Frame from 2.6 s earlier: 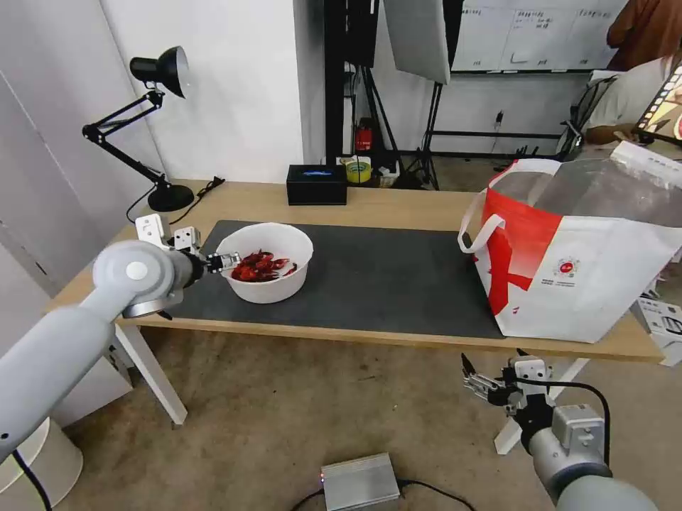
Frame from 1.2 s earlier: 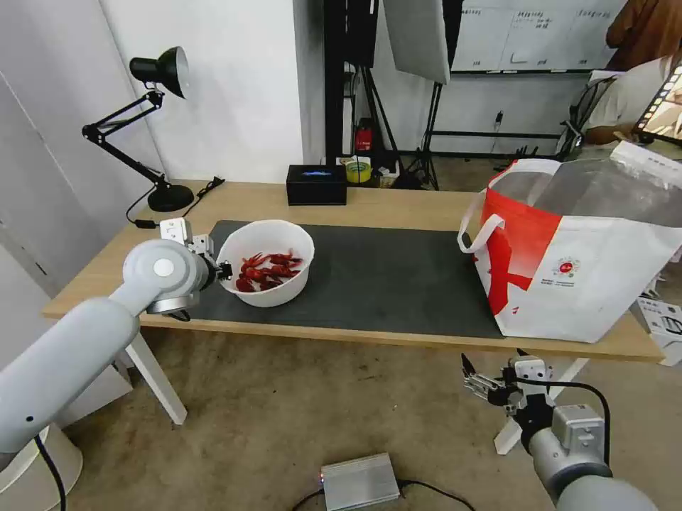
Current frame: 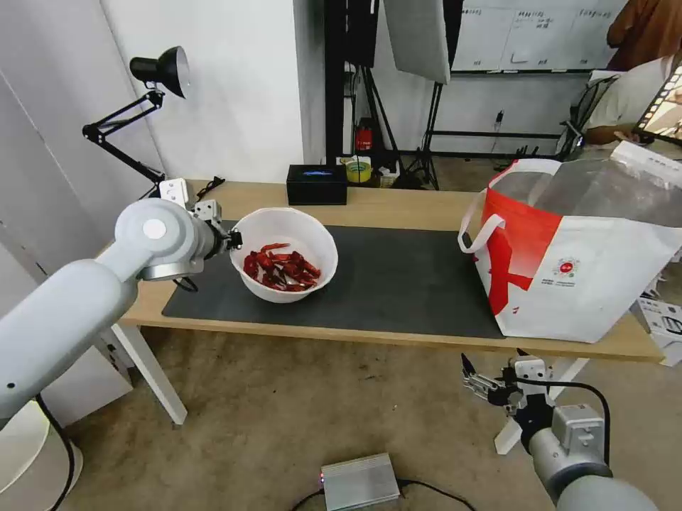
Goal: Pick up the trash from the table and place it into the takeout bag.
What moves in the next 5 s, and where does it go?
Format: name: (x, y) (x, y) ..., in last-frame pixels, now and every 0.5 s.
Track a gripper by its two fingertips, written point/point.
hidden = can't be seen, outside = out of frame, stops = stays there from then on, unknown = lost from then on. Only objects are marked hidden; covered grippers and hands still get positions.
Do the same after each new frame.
white plastic bowl of crayfish shells: (283, 254) (306, 228) (331, 199) (365, 170) (405, 147) (431, 142) (458, 138) (477, 136) (480, 122) (503, 122) (532, 121)
robot's left gripper: (238, 244)/(238, 244) (251, 222)/(251, 222) (281, 185)/(281, 185) (315, 153)/(315, 153) (350, 129)/(350, 129) (373, 125)/(373, 124) (399, 125)/(399, 125) (416, 123)/(416, 123) (416, 107)/(416, 107) (439, 107)/(439, 107) (469, 102)/(469, 102)

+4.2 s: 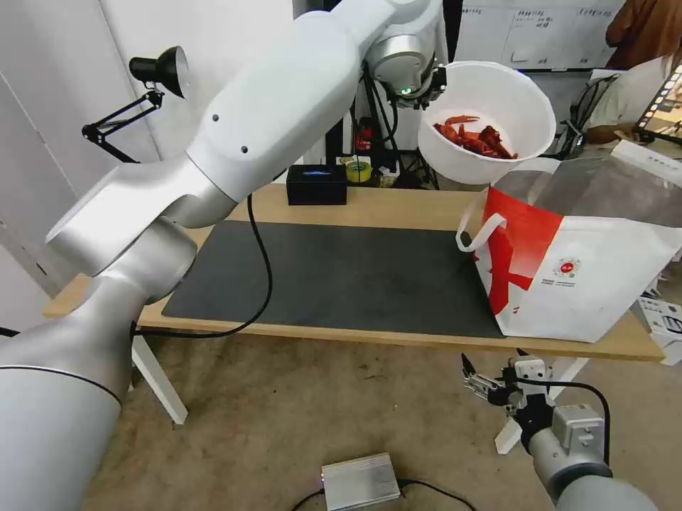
white plastic bowl of crayfish shells: (486, 122) (515, 121) (543, 123) (557, 136) (538, 152) (520, 161) (515, 161) (510, 159) (504, 157) (500, 162) (499, 172)
red and white takeout bag: (576, 245) (576, 245) (576, 245) (575, 244) (570, 242) (563, 240) (560, 239) (559, 238) (558, 238) (554, 237) (549, 235)
robot's left gripper: (424, 107)/(425, 107) (458, 106)/(458, 106) (470, 107)/(470, 107) (498, 120)/(499, 120) (475, 133)/(476, 133) (462, 144)/(462, 144) (458, 145)/(458, 145) (459, 132)/(459, 132) (452, 135)/(452, 135) (459, 135)/(459, 135) (464, 135)/(465, 135)

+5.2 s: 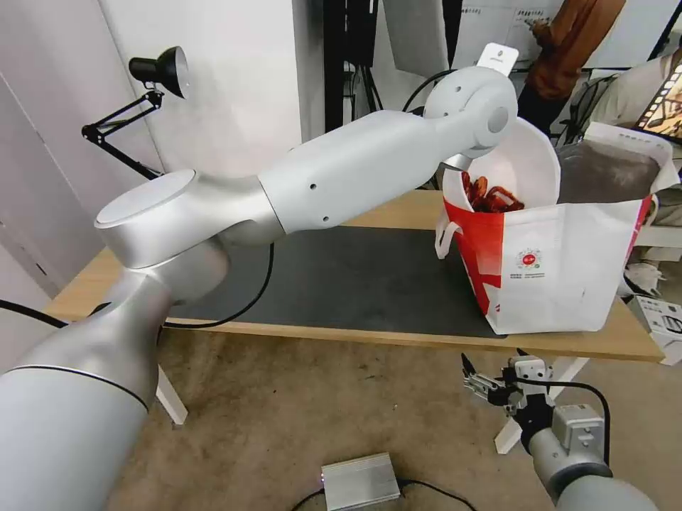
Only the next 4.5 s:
white plastic bowl of crayfish shells: (500, 175) (509, 191) (518, 208) (525, 221) stops
red and white takeout bag: (549, 234) (557, 238) (566, 242) (572, 245) stops
robot's left gripper: (461, 137)/(473, 141) (452, 131)/(494, 145) (448, 127)/(500, 144) (430, 128)/(482, 143) (361, 158)/(411, 171) (277, 207)/(325, 214) (220, 259)/(269, 262) (214, 288)/(263, 290) (197, 325)/(247, 326) (194, 339)/(244, 339)

